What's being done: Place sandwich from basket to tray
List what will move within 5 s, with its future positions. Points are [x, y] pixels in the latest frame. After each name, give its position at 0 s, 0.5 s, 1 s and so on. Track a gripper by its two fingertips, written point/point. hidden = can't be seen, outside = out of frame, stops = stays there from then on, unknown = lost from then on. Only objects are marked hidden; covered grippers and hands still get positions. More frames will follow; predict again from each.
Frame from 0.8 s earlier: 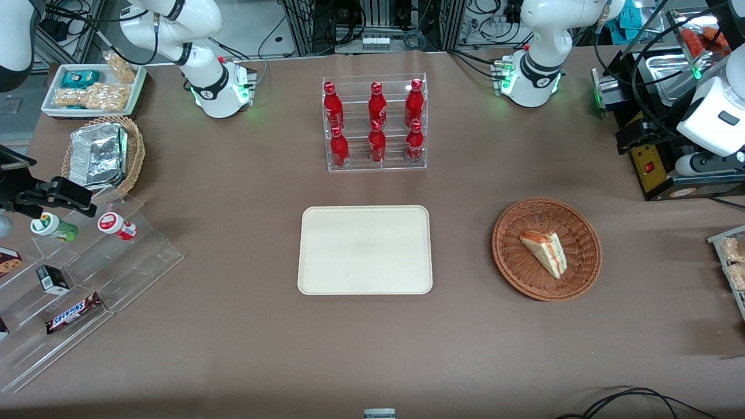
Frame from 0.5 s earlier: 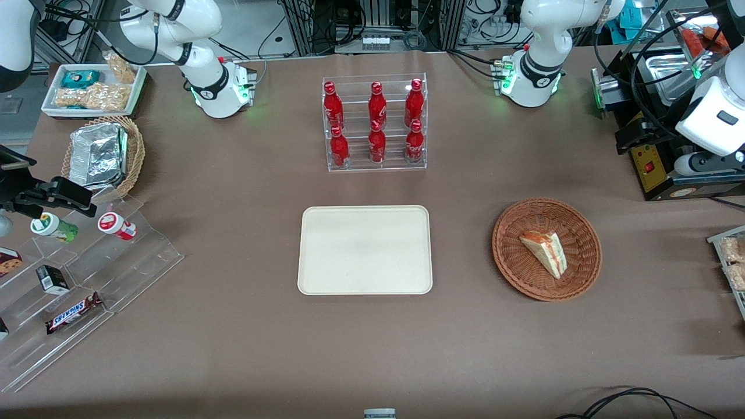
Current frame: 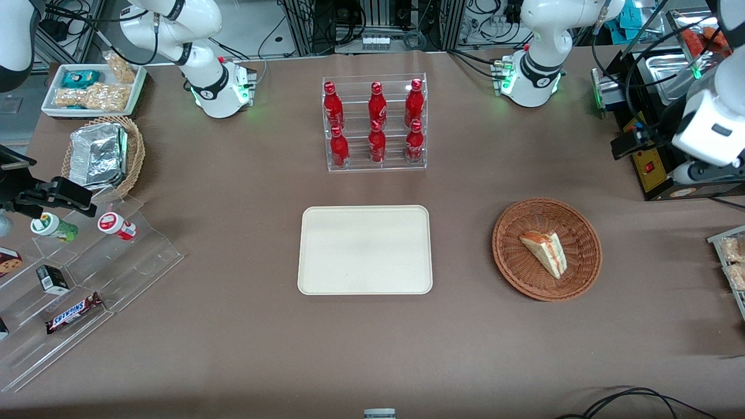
triangular sandwich: [546, 251] [546, 251] [546, 251] [546, 251] [546, 251] [546, 251] [506, 253] [464, 255] [421, 257] [369, 253] [369, 256]
gripper: [617, 155]/[665, 144] [580, 228]/[612, 206] [562, 246]/[586, 222] [548, 251]/[569, 228] [542, 250]/[563, 227] [537, 250]/[555, 230] [544, 251]/[549, 244] [526, 254]/[531, 251] [418, 239]/[424, 238] [370, 237]/[375, 237] [365, 243]/[374, 241]

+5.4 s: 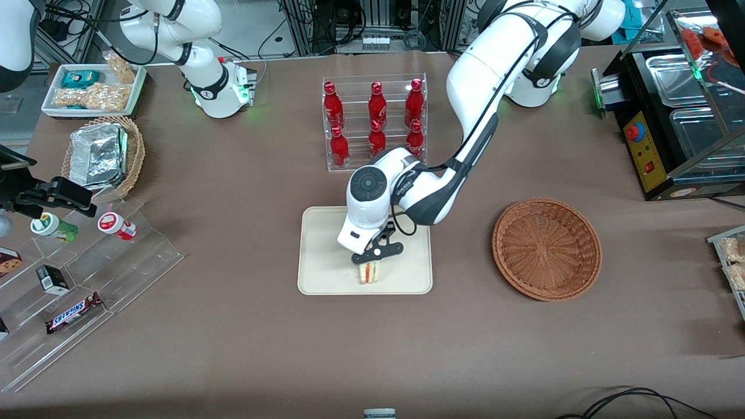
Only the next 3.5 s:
gripper: [363, 246]/[375, 243] [360, 251]/[389, 242] [395, 251]/[429, 235] [463, 237]/[497, 216] [569, 195]/[609, 183] [625, 170]/[667, 165] [628, 150]/[676, 147] [621, 146]/[671, 145]

